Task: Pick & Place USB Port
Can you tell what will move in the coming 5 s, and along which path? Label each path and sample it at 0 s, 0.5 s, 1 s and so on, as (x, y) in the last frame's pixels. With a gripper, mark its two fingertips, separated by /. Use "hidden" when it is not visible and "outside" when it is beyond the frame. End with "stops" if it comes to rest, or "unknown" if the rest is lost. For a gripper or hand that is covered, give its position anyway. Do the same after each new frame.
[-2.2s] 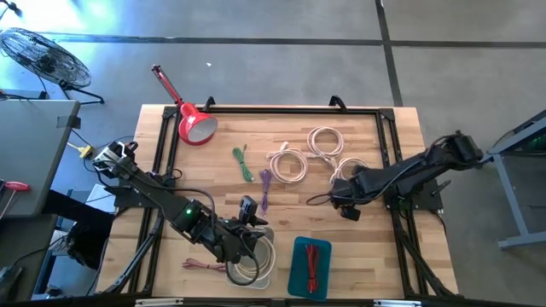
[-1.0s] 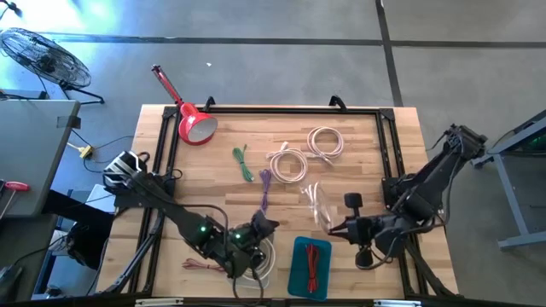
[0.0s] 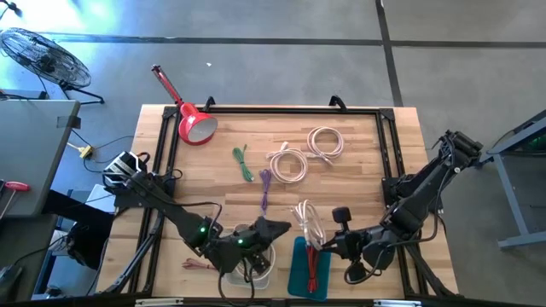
white coiled cable: (310, 224) (310, 224) (311, 226) (312, 227) (310, 229) (305, 229) (282, 226) (254, 247) (250, 254) stops
robot's left gripper: (291, 225)/(289, 228) (299, 230)/(296, 233) (304, 222)/(301, 227) (309, 217)/(304, 224) (308, 217)/(307, 218) (306, 217)/(305, 218) (278, 215)/(277, 216) (246, 241)/(245, 242) (244, 235)/(243, 237) (247, 238)/(247, 240) (246, 240)/(245, 242)
robot's right gripper: (321, 249)/(321, 248) (321, 249)/(321, 249) (322, 251)/(322, 251) (322, 251)/(322, 251) (320, 254)/(319, 253) (322, 267)/(319, 257) (326, 273)/(322, 262) (326, 271)/(322, 261) (324, 268)/(321, 257) stops

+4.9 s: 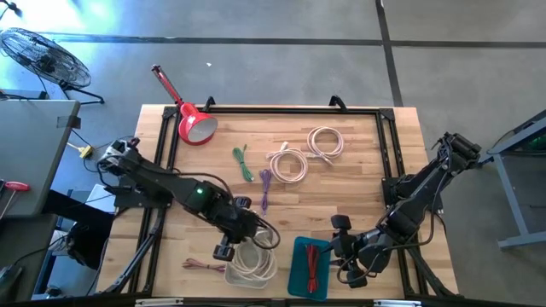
robot's left gripper: (246, 238)/(246, 240) (247, 244)/(246, 246) (252, 235)/(251, 236) (254, 233)/(253, 236) (259, 235)/(256, 245) (261, 233)/(257, 244) (256, 230)/(252, 241) (260, 233)/(257, 239) (259, 235)/(259, 235) (258, 240)/(258, 240) (256, 241)/(256, 241)

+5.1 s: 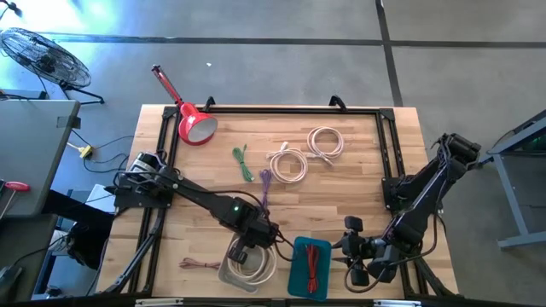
robot's left gripper: (257, 241)/(257, 241) (258, 242)/(258, 242) (264, 239)/(264, 239) (270, 229)/(270, 229) (246, 188)/(246, 188) (243, 191)/(243, 191) (226, 235)/(226, 235) (205, 241)/(204, 255) (203, 258)/(200, 273) (205, 253)/(203, 267) (202, 255)/(202, 256)

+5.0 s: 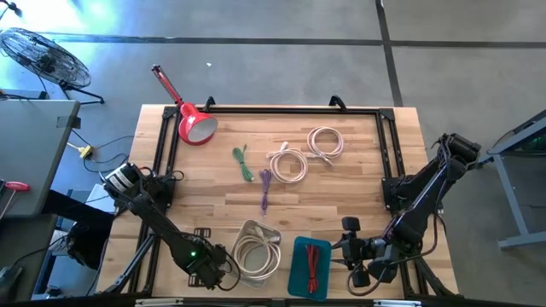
pink bundled cable: hidden hidden hidden (268, 246) (287, 268) (295, 271) (296, 270) (297, 269) (299, 268) (302, 264) (305, 260)
robot's left gripper: (202, 255)/(202, 256) (200, 249)/(200, 250) (223, 236)/(223, 237) (270, 245)/(270, 246) (292, 272)/(292, 273) (298, 269)/(298, 270) (299, 268)/(298, 269) (300, 265)/(300, 266) (301, 263)/(301, 264) (306, 255)/(306, 256) (302, 247)/(297, 254)
robot's right gripper: (331, 260)/(330, 251) (331, 261)/(330, 251) (331, 260)/(329, 250) (321, 260)/(319, 249) (320, 278)/(316, 267) (309, 273)/(306, 263) (305, 276)/(302, 266) (304, 277)/(300, 267) (301, 275)/(297, 264) (298, 270)/(297, 266) (296, 264)/(296, 263)

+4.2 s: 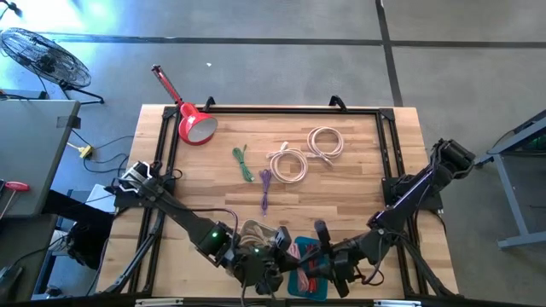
pink bundled cable: (299, 267) (303, 262) (307, 258) (308, 257) (308, 259) (307, 260) (307, 260) (306, 262) (306, 263) stops
robot's left gripper: (303, 261)/(302, 262) (305, 253)/(305, 254) (300, 242)/(294, 253) (296, 233)/(291, 243) (296, 232)/(290, 243) (294, 230)/(289, 240) (292, 223)/(287, 233) (291, 222)/(287, 232) (291, 222)/(286, 232) (291, 222)/(286, 232) (282, 214)/(277, 224)
robot's right gripper: (301, 276)/(297, 265) (297, 266)/(296, 264) (298, 265)/(297, 263) (314, 267)/(313, 266) (308, 267)/(307, 266) (306, 271)/(306, 270) (306, 266)/(306, 265) (305, 271)/(304, 270) (305, 272)/(304, 271) (304, 274)/(301, 269) (304, 270)/(301, 266)

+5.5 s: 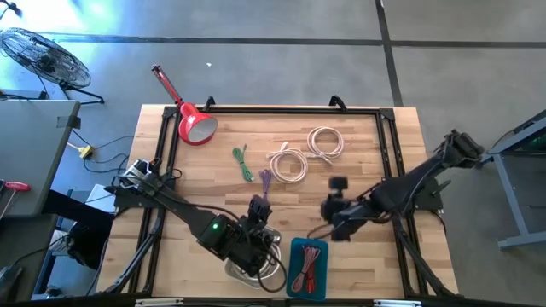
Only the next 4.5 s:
robot's left gripper: (271, 210)/(267, 220) (270, 207)/(265, 217) (249, 164)/(245, 175) (243, 152)/(238, 162) (262, 150)/(256, 160) (271, 153)/(264, 163) (266, 161)/(259, 170) (262, 167)/(255, 177) (264, 169)/(258, 179) (264, 174)/(258, 184)
robot's right gripper: (320, 208)/(320, 203) (326, 179)/(327, 174) (328, 154)/(330, 150) (331, 156)/(332, 152) (329, 159)/(329, 155) (326, 158)/(326, 154) (324, 158)/(325, 154) (323, 158)/(323, 154) (322, 158)/(322, 154) (331, 150)/(332, 147)

